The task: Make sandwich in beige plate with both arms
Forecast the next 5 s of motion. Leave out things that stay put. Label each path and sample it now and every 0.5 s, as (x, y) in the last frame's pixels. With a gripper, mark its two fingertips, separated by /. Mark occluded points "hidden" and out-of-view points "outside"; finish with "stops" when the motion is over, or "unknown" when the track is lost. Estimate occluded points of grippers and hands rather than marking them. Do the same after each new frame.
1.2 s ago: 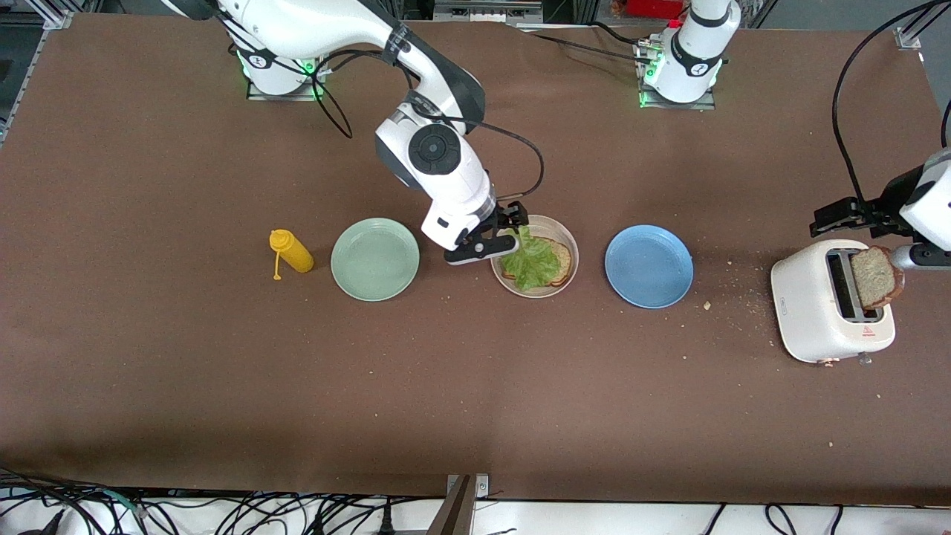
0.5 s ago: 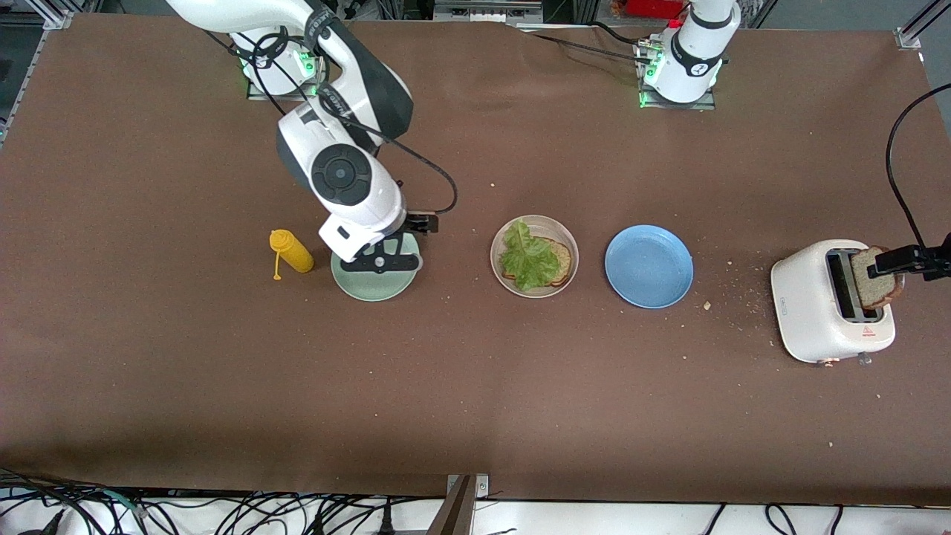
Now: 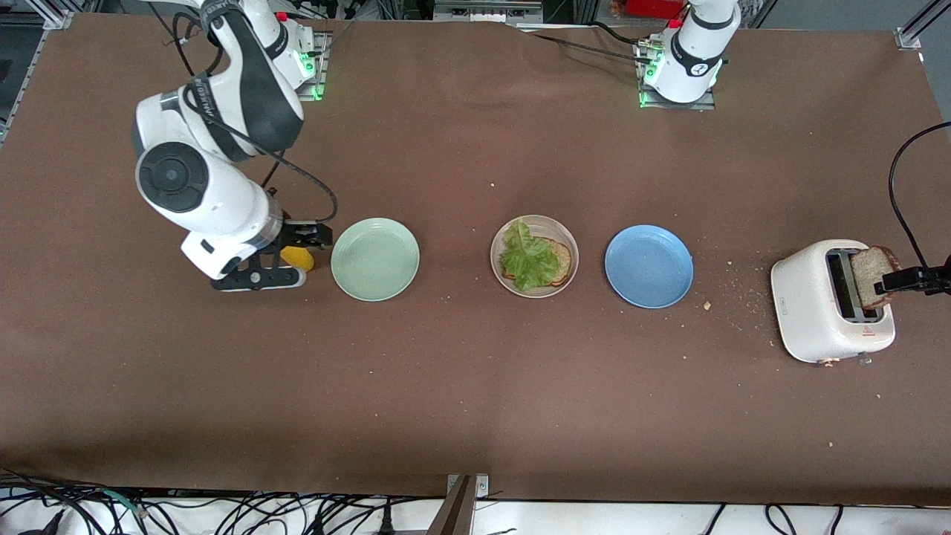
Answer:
toasted bread slice: (874, 276) (874, 276) (882, 274) (850, 261) (786, 249) (663, 228) (573, 231) (535, 245) (532, 256) stops
robot's left gripper: (878, 289)/(925, 289) (884, 289)/(903, 289) (905, 282)/(909, 282) (928, 255)/(933, 255) (798, 253)/(802, 255) (668, 229)/(671, 231) (582, 245)/(584, 246) (552, 262)/(553, 263) (553, 267)/(557, 275) (570, 266)/(582, 283) (600, 267)/(623, 288)
robot's right gripper: (271, 248)/(320, 245) (197, 252)/(250, 249) (152, 238)/(209, 237) (112, 210)/(170, 214) (103, 205)/(162, 209) (100, 207)/(159, 211) (101, 207)/(160, 211) (102, 208)/(161, 212) (105, 209)/(163, 212) (110, 211)/(168, 215) (112, 214)/(169, 218)

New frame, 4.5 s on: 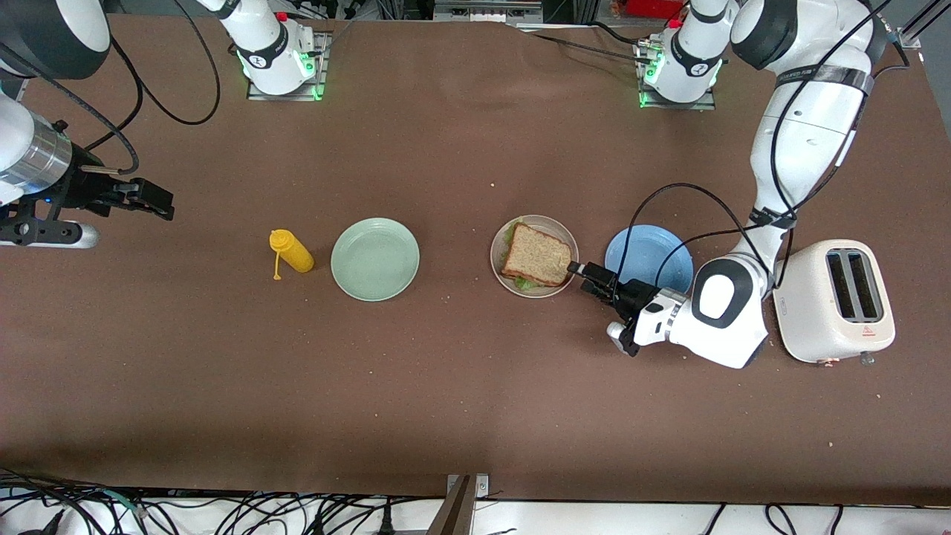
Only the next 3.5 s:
robot's left gripper: (570, 266)/(582, 283) (601, 267)/(625, 288) (672, 258)/(716, 277) (721, 246)/(780, 256) (758, 209)/(818, 214) stops

